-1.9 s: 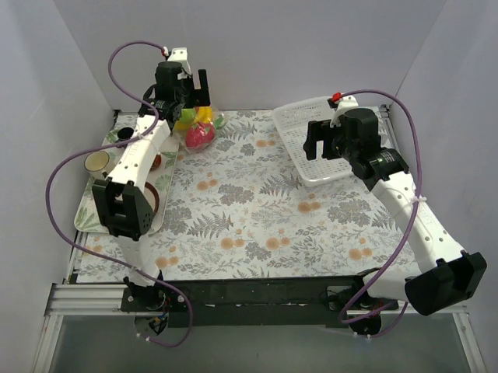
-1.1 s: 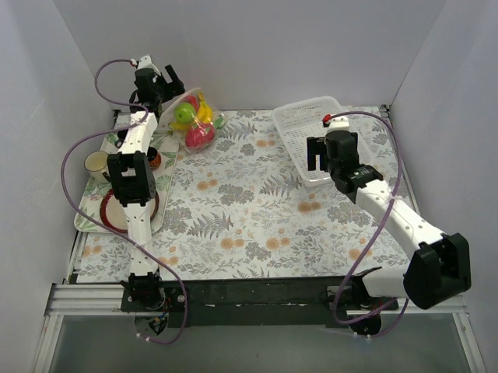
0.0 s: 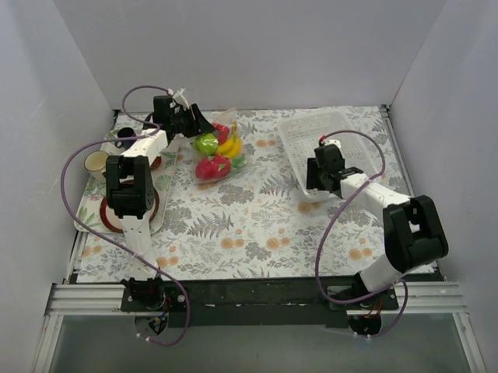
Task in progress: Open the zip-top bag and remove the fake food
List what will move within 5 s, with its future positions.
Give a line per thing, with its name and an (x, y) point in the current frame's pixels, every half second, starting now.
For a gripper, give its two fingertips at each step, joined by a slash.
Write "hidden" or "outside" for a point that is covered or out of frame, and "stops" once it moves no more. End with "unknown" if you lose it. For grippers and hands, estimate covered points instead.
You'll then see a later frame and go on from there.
clear zip-top bag of fake food: (217, 148) (229, 164) (227, 158) (227, 158) (227, 158) (227, 158) (230, 158) (235, 165) (238, 183) (239, 197) (243, 202)
white perforated plastic basket: (327, 154) (319, 185) stops
robot's left gripper: (209, 131)/(215, 128) (225, 139)/(229, 140) (210, 143)/(227, 149) (182, 157)/(197, 144) (186, 138)/(199, 126) (196, 142)/(198, 141) (207, 127)/(208, 126) (225, 136)/(226, 137) (231, 162)/(231, 163) (230, 164)/(231, 165) (227, 162)/(233, 178)
robot's right gripper: (311, 183)/(330, 184) (297, 194)/(321, 190) (254, 114)/(278, 101) (260, 147)/(282, 131) (264, 154)/(286, 139) (266, 153)/(289, 139) (266, 147)/(289, 133) (252, 139)/(270, 117) (233, 166)/(240, 146) (232, 179)/(235, 168) (237, 180)/(237, 180)

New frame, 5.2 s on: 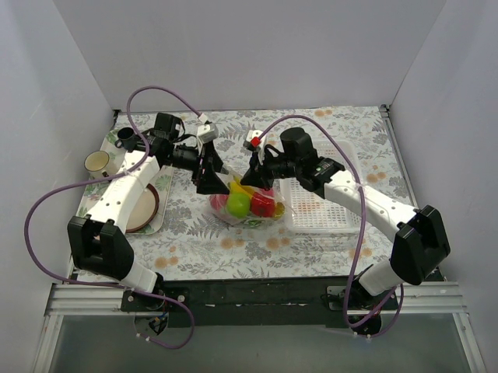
robot's left gripper: (229, 173)/(230, 192) (231, 175)/(229, 197) (220, 149)/(226, 172) (227, 167)/(225, 189) (228, 169)/(227, 179) (227, 174)/(227, 175) stops
robot's right gripper: (240, 181)/(240, 181) (241, 183)/(241, 183) (240, 181)/(240, 181) (240, 181)/(240, 181) (239, 181)/(239, 181) (237, 181)/(238, 178) (223, 163)/(224, 157) (226, 175)/(226, 169) (226, 180)/(227, 171) (226, 177)/(226, 176) (227, 187)/(235, 166)

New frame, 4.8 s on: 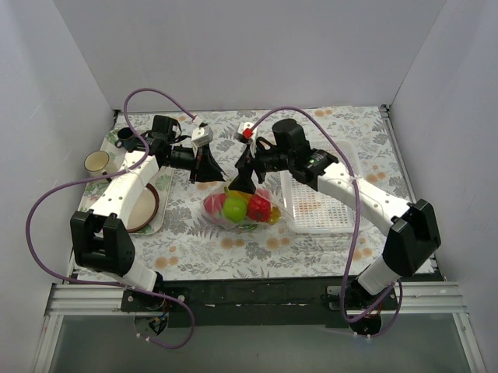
robot's right gripper: (227, 187)/(234, 167) (219, 186)/(227, 167) (226, 176)/(231, 164) (227, 172)/(231, 161) (228, 169)/(229, 166) (231, 167)/(232, 164) (231, 176)/(235, 163) (234, 186)/(235, 173) (231, 182)/(232, 172) stops

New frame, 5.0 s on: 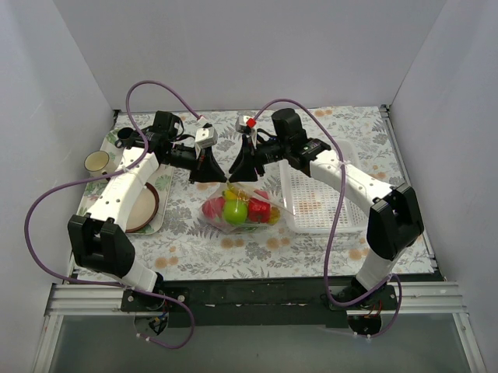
clear zip-top bag of fake food: (240, 207) (240, 207) (240, 207) (240, 206) (236, 199) (235, 179) (245, 191) (246, 196) stops
robot's left gripper: (227, 179)/(227, 180) (227, 179)/(227, 181) (228, 176)/(227, 182) (228, 175)/(228, 176) (223, 161)/(223, 162) (197, 137)/(198, 138) (197, 137)/(200, 143) (229, 149)/(231, 165) (230, 146)/(230, 168) (232, 165)/(231, 179) (231, 174)/(231, 175)
robot's right gripper: (228, 180)/(228, 172) (228, 178)/(228, 178) (229, 176)/(229, 176) (229, 176)/(229, 176) (234, 170)/(234, 170) (246, 174)/(246, 174) (254, 184)/(254, 184) (245, 180)/(245, 180) (245, 181)/(245, 181) (242, 178)/(242, 178) (242, 180)/(243, 177)

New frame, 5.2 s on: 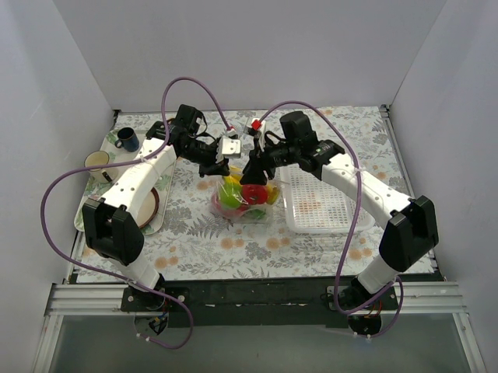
clear zip-top bag of fake food: (245, 195) (244, 195) (239, 195) (232, 196) (229, 196) (232, 196) (235, 197) stops
robot's left gripper: (230, 174)/(230, 175) (229, 175)/(229, 176) (230, 178)/(230, 179) (226, 175)/(226, 177) (219, 177)/(219, 178) (225, 176)/(226, 178) (225, 178)/(225, 179) stops
robot's right gripper: (239, 182)/(242, 173) (235, 180)/(238, 169) (241, 168)/(242, 165) (240, 167)/(240, 167) (252, 177)/(252, 177) (242, 176)/(251, 149) (239, 174)/(245, 145) (238, 176)/(239, 152) (233, 179)/(233, 161) (232, 181)/(231, 168) (233, 179)/(232, 174)

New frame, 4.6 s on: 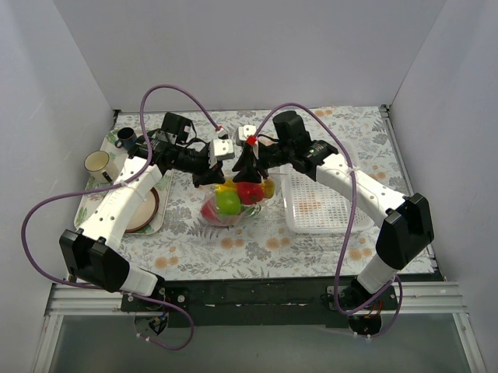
clear zip-top bag of fake food: (236, 199) (236, 199) (238, 201) (238, 197) (233, 193) (238, 210) (243, 216) (238, 209) (239, 198) (240, 191) (238, 193)
robot's left gripper: (226, 180)/(226, 182) (225, 180)/(225, 182) (226, 181)/(226, 182) (224, 179)/(224, 180) (222, 175)/(222, 177) (229, 206)/(229, 207) (234, 208)/(235, 217) (227, 167)/(229, 171) (219, 184)/(224, 187) (215, 166)/(225, 173) (212, 198)/(222, 203)
robot's right gripper: (232, 180)/(232, 171) (233, 179)/(233, 175) (240, 180)/(240, 178) (276, 176)/(276, 174) (279, 179)/(286, 162) (245, 185)/(246, 183) (244, 198)/(244, 198) (254, 215)/(254, 215) (249, 183)/(249, 183) (259, 186)/(259, 186) (252, 210)/(252, 210)

